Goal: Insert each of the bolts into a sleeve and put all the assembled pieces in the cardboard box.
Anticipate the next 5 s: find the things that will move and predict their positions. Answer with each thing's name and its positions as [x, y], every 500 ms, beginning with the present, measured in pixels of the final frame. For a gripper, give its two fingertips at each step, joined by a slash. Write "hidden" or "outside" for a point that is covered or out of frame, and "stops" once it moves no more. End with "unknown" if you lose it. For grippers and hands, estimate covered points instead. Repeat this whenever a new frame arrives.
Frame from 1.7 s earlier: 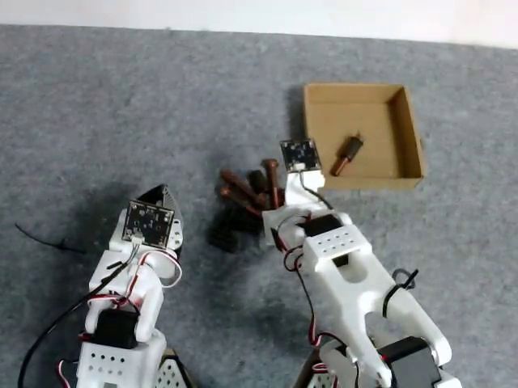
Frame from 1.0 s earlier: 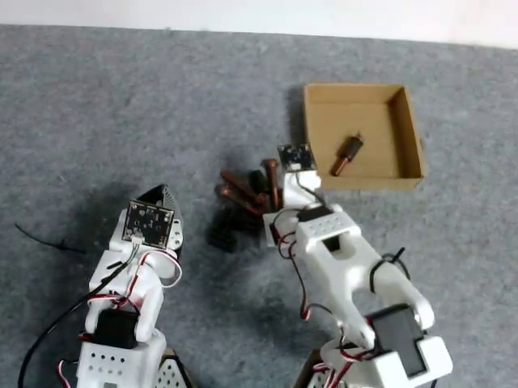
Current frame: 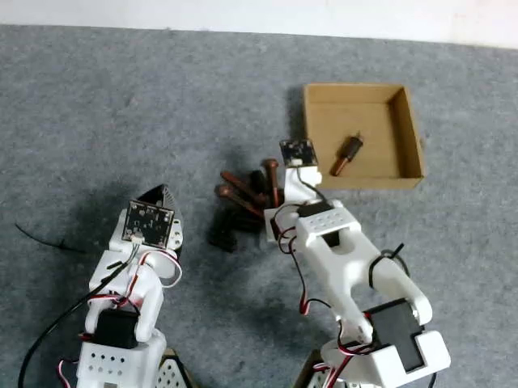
copper bolt: [287, 218] [292, 217] [297, 216] [282, 229] [254, 250] [238, 269] [238, 277] stops
left gripper: [162, 185]/[167, 186] [162, 185]/[167, 186] [162, 185]/[167, 186] [162, 185]/[167, 186] [162, 185]/[167, 186] [156, 184]/[161, 185] [138, 183]/[143, 184] [128, 179]/[133, 181] stops
right gripper: [278, 209]/[291, 206] [283, 208]/[296, 205] [288, 207]/[301, 204] [272, 221]/[284, 216] [242, 246]/[252, 238] [225, 268]/[233, 258] [233, 268]/[245, 255] [235, 243]/[251, 229] [236, 227]/[253, 213] stops

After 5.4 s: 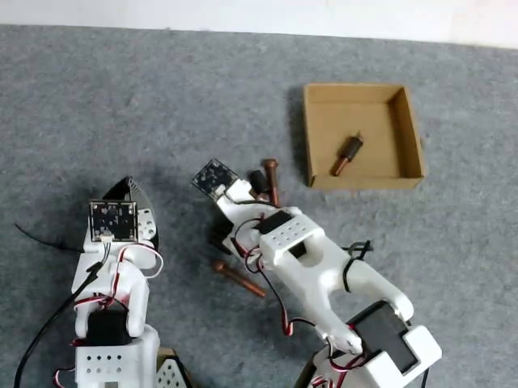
black sleeve: hidden hidden hidden hidden [253, 223] [280, 218] [300, 211] [300, 209] [300, 210] [303, 210] [305, 209]
left gripper: [127, 177]/[132, 178] [127, 177]/[132, 178] [127, 177]/[132, 178] [127, 177]/[132, 178] [129, 177]/[134, 178] [141, 181]/[146, 182] [159, 196]/[165, 198] [199, 220]/[207, 221] [209, 244]/[227, 244] [210, 251]/[228, 252] [212, 258]/[230, 259]
right gripper: [236, 231]/[253, 214] [236, 232]/[253, 215] [237, 233]/[253, 215] [240, 232]/[252, 216] [245, 229]/[259, 216] [272, 220]/[287, 211] [292, 212]/[308, 204] [292, 211]/[308, 204] [291, 212]/[308, 205] [293, 211]/[311, 204] [295, 211]/[313, 204]

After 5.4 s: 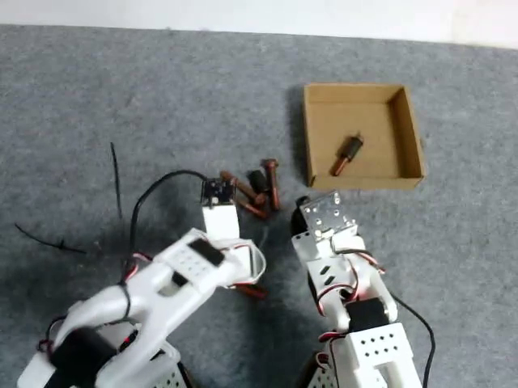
copper bolt: [238, 284] [237, 285] [236, 285] [236, 285] [236, 286] [230, 299] [230, 299] hidden hidden hidden hidden
left gripper: [213, 264]/[231, 265] [219, 259]/[237, 262] [217, 269]/[238, 278] [215, 270]/[236, 278] [212, 268]/[233, 273] [212, 266]/[231, 267] [210, 282]/[232, 282] [214, 291]/[235, 296] [218, 300]/[238, 309] [217, 298]/[236, 307] [208, 280]/[227, 283]

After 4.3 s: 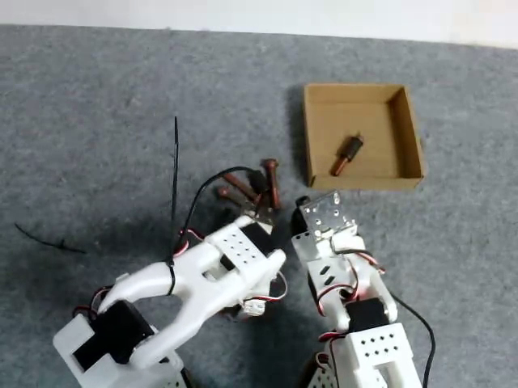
copper bolt: hidden hidden [227, 286] [227, 286] [227, 286] [227, 286] [227, 286] [227, 286] [227, 286] [227, 286] [229, 272]
left gripper: [220, 306]/[240, 317] [212, 287]/[230, 293] [203, 269]/[221, 268] [205, 268]/[223, 266] [205, 269]/[223, 267] [200, 272]/[218, 269] [190, 273]/[210, 267] [181, 277]/[204, 278] [185, 301]/[210, 307] [197, 297]/[219, 300] [195, 279]/[215, 278]

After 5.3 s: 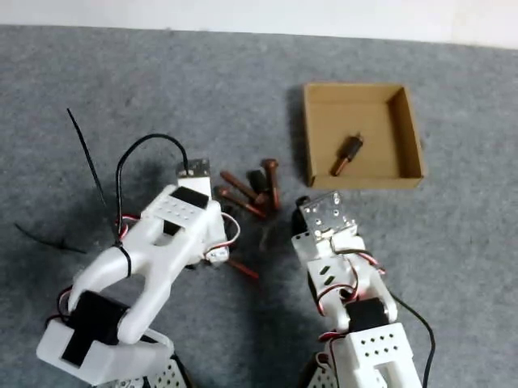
copper bolt: [231, 262] [239, 256] [237, 253] [239, 250] [242, 248] [242, 247] [232, 241] [220, 234] [207, 224] [204, 207] [217, 192]
black sleeve: [307, 209] [307, 209] [307, 209] [307, 209] [307, 209] [307, 209] [307, 209] [307, 209] [307, 205] [300, 203] [282, 202]
black sleeve: [224, 221] hidden hidden hidden [227, 201] stops
black sleeve: [224, 241] hidden hidden hidden [232, 221] stops
left gripper: [191, 267]/[210, 264] [207, 266]/[223, 259] [210, 255]/[225, 247] [213, 248]/[226, 240] [216, 241]/[228, 233] [217, 240]/[228, 231] [210, 231]/[222, 223] [201, 221]/[215, 213] [190, 205]/[206, 204] [186, 187]/[203, 187] [199, 172]/[217, 175]
right gripper: [297, 210]/[315, 204] [297, 210]/[315, 204] [297, 210]/[315, 204] [297, 210]/[315, 204] [297, 210]/[315, 204] [297, 210]/[315, 204] [297, 210]/[315, 204] [297, 210]/[315, 204] [296, 207]/[315, 200] [289, 205]/[307, 197] [271, 204]/[289, 194]

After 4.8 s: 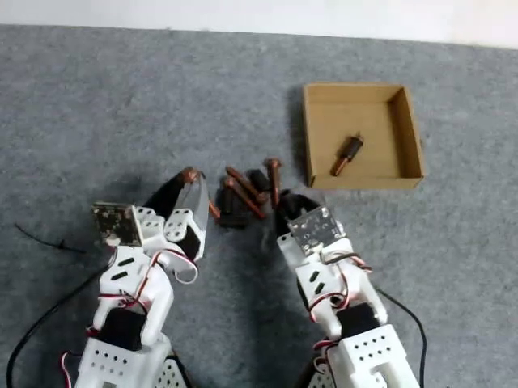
copper bolt: [202, 192] [240, 192] [240, 181] [240, 177] [244, 183] [250, 193] [255, 203] [265, 204] [276, 203] [288, 202] [310, 195]
black sleeve: [291, 204] [270, 200] [270, 199] [271, 201] [270, 204] [266, 207] [262, 210] [269, 207] [277, 203] [286, 200] [309, 191]
left gripper: [184, 173]/[202, 174] [222, 171]/[240, 177] [218, 162]/[238, 167] [217, 158]/[238, 163] [221, 164]/[241, 169] [227, 174]/[247, 179] [233, 183]/[253, 189] [220, 183]/[236, 187] [202, 180]/[213, 183] [184, 178]/[190, 179] [179, 178]/[184, 179]
right gripper: [280, 205]/[298, 196] [258, 203]/[277, 191] [258, 202]/[276, 189] [259, 203]/[278, 190] [258, 207]/[277, 193] [254, 211]/[273, 196] [251, 214]/[269, 200] [257, 210]/[276, 197] [265, 204]/[284, 192] [273, 198]/[293, 188] [295, 190]/[317, 181]

